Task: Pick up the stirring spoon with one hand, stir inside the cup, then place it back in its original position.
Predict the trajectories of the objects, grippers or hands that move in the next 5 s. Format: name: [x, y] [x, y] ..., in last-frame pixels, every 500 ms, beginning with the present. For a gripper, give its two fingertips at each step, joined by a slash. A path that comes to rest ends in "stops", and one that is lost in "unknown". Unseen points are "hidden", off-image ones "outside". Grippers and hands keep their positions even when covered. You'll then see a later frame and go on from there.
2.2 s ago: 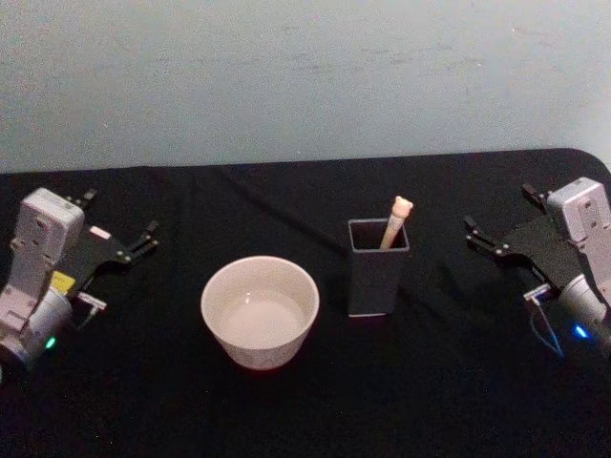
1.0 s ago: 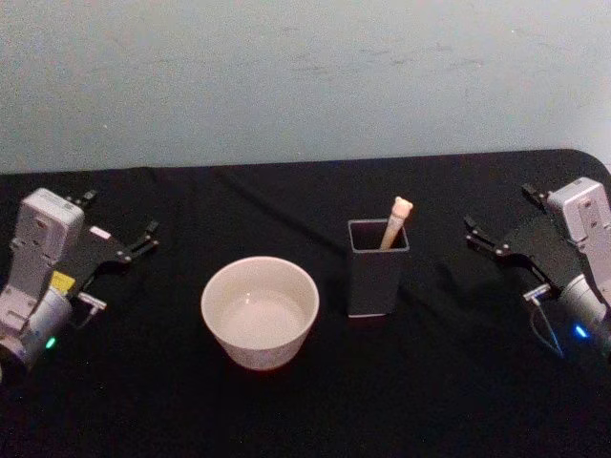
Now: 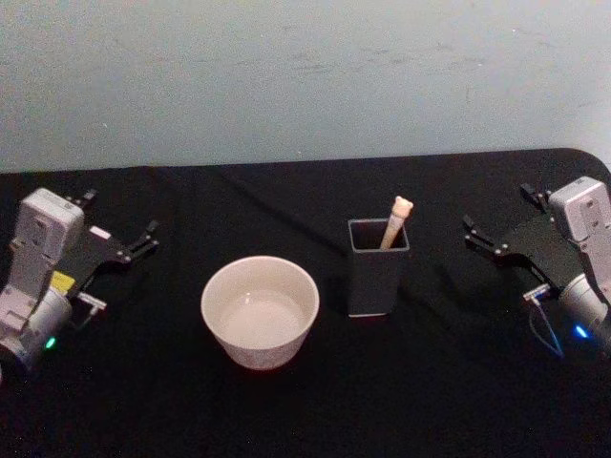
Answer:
spoon with bear-topped handle: [386, 246] [386, 246] [386, 246] [386, 246] [386, 246] [386, 246] [386, 246] [384, 246] [380, 212] [370, 180] [325, 190]
robot's right gripper: [471, 221]/[526, 190] [437, 229]/[489, 197] [397, 234]/[444, 205] [374, 221]/[420, 195] [370, 223]/[416, 197] [376, 218]/[410, 199] [388, 212]/[400, 206] [387, 212]/[398, 205] [381, 180]/[392, 172] [388, 129]/[400, 119] [328, 138]/[340, 127]

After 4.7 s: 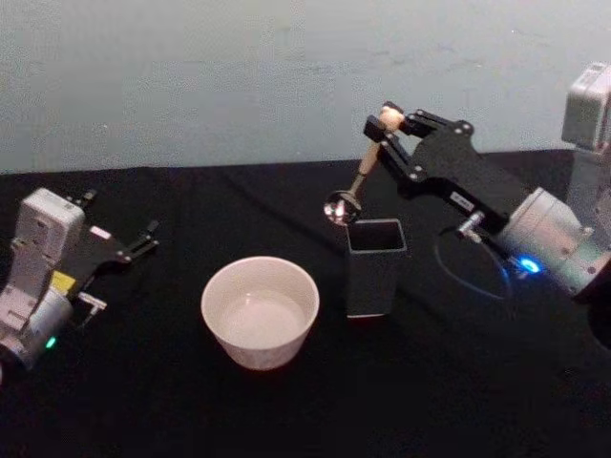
spoon with bear-topped handle: [365, 168] [298, 204] [272, 250] [261, 263] [263, 268] [272, 289] [268, 297] [260, 282] [273, 272] [284, 284] [266, 301]
robot's right gripper: [373, 123]/[385, 113] [301, 160]/[312, 149] [266, 215]/[276, 203] [254, 231]/[264, 219] [255, 237]/[265, 225] [279, 249]/[288, 236] [255, 275]/[263, 260] [251, 245]/[260, 233] [263, 241]/[273, 229] [279, 248]/[289, 235] [259, 277]/[268, 263]

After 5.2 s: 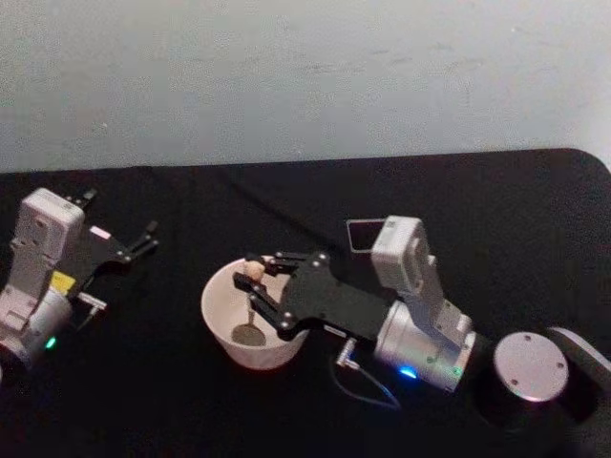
spoon with bear-topped handle: [251, 306] [259, 274] [270, 269] [290, 280] [267, 311] [257, 285] [269, 265] [270, 271] [261, 286] [251, 302] [264, 263]
robot's right gripper: [241, 276]/[250, 262] [247, 238]/[256, 226] [260, 236]/[270, 224] [282, 247]/[291, 235] [260, 281]/[269, 267] [242, 248]/[252, 236] [262, 231]/[272, 220] [270, 229]/[281, 218] [276, 259]/[286, 246] [241, 269]/[251, 256] [255, 230]/[265, 219]

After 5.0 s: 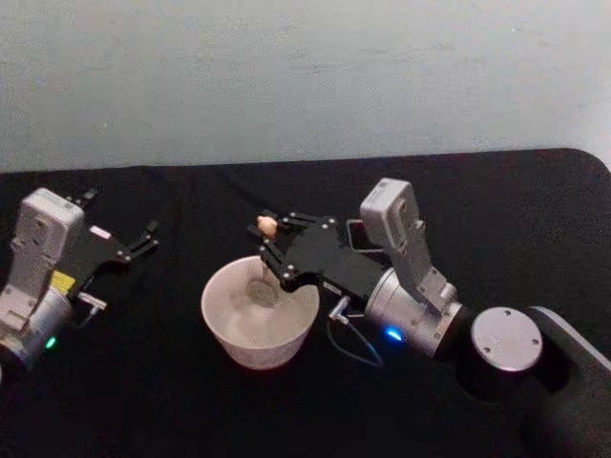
spoon with bear-topped handle: [264, 263] [272, 260] [317, 213] [361, 166] [388, 179] [389, 203] [386, 229] [384, 241] [383, 251] stops
robot's right gripper: [255, 230]/[265, 219] [264, 225]/[275, 214] [285, 165]/[296, 153] [362, 110]/[375, 99] [398, 138]/[409, 127] [391, 164]/[402, 154] [384, 191]/[395, 183] [381, 206]/[392, 199] [382, 219]/[393, 212] [383, 222]/[394, 215] [373, 227]/[400, 210]

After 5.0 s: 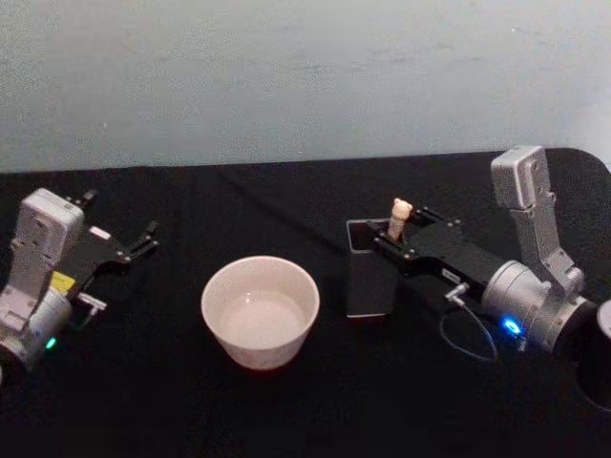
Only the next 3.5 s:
robot's right gripper: [373, 227]/[400, 210] [364, 233]/[410, 204] [398, 156]/[453, 129] [425, 206]/[480, 184] [417, 228]/[470, 205] stops

